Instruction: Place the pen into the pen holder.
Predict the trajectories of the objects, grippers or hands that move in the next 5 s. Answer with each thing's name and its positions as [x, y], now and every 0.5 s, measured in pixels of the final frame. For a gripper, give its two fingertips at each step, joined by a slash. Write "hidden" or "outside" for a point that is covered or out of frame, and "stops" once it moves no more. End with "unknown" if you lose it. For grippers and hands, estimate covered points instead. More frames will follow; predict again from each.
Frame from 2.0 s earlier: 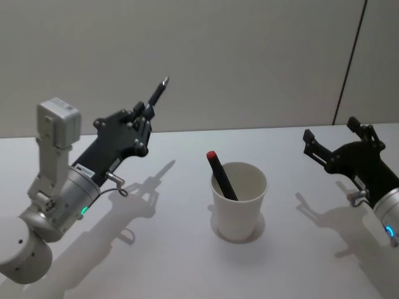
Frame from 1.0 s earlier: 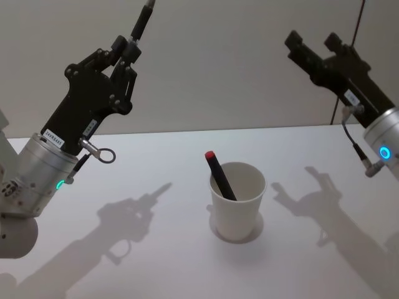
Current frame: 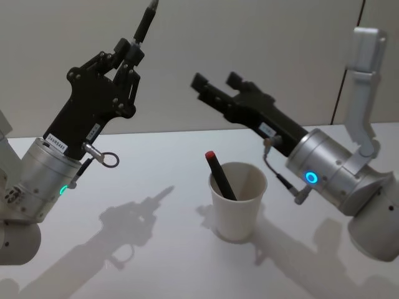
black and silver pen: [130, 54] [133, 45] [140, 45] [140, 47] [138, 50] [142, 55] [150, 57] [155, 58] [159, 59] stops
robot's left gripper: [131, 46]/[139, 51] [135, 39]/[142, 43] [141, 38]/[148, 42] [142, 40]/[149, 44] [140, 44]/[147, 48] [143, 48]/[150, 52] [152, 51]/[159, 55] [158, 53]/[165, 58] [161, 53]/[168, 58] stops
robot's right gripper: [197, 78]/[231, 75] [172, 65]/[201, 68] [184, 43]/[199, 57] [184, 33]/[201, 52] [188, 19]/[207, 43] [195, 10]/[215, 34] [179, 9]/[203, 33] [161, 14]/[189, 35] [147, 19]/[177, 37] [147, 22]/[168, 35] [154, 28]/[161, 32]

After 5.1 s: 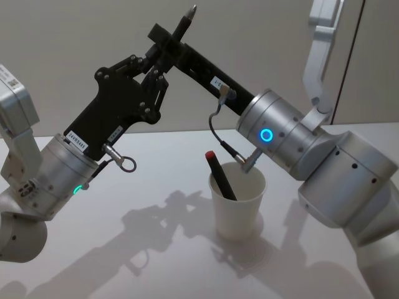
black and silver pen: [161, 59] [161, 59] [161, 59] [161, 59] [161, 59] [161, 59] [162, 59] [163, 59] [179, 44] [228, 15] [299, 0]
robot's left gripper: [162, 53]/[169, 57] [162, 52]/[169, 57] [162, 52]/[169, 57] [162, 52]/[169, 57] [162, 52]/[169, 57] [162, 52]/[169, 57] [159, 47]/[176, 59] [148, 39]/[183, 62] [149, 40]/[193, 71] [147, 39]/[191, 70] [146, 38]/[190, 69]
robot's right gripper: [156, 29]/[161, 32] [157, 30]/[161, 33] [157, 30]/[161, 33] [157, 30]/[161, 33] [157, 30]/[161, 33] [157, 30]/[161, 33] [157, 30]/[161, 32] [157, 30]/[161, 33] [168, 18]/[172, 21] outside outside

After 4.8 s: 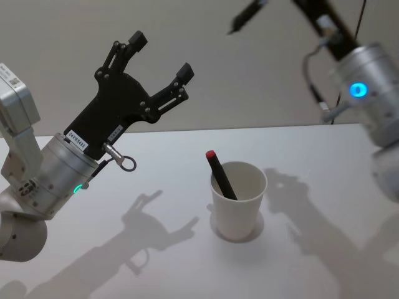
black and silver pen: [274, 0] [335, 0] [317, 35] [289, 76] [248, 128] [220, 167] [212, 180] [218, 185] [220, 189] stops
white paper cup: [238, 201] [238, 201] [238, 201] [238, 201] [238, 201] [237, 204] [236, 210] stops
robot's right gripper: outside outside [323, 0]/[328, 1] [277, 49]/[283, 47] [230, 108]/[236, 104] [196, 165]/[201, 160] [193, 164]/[198, 159] [195, 150]/[206, 140] [187, 153]/[216, 126] [217, 136]/[259, 99] [254, 120]/[301, 83]

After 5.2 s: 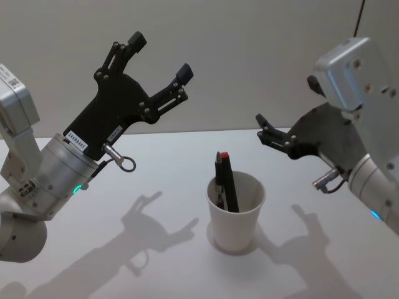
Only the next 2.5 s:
robot's left gripper: [145, 38]/[190, 69] [145, 38]/[190, 69] [150, 47]/[194, 75] [163, 79]/[205, 101] [166, 103]/[206, 123] [165, 105]/[205, 125]
robot's right gripper: [260, 117]/[308, 80] [267, 114]/[316, 77] [268, 115]/[316, 80] [272, 121]/[318, 93] [285, 128]/[329, 107] [303, 136]/[346, 122]

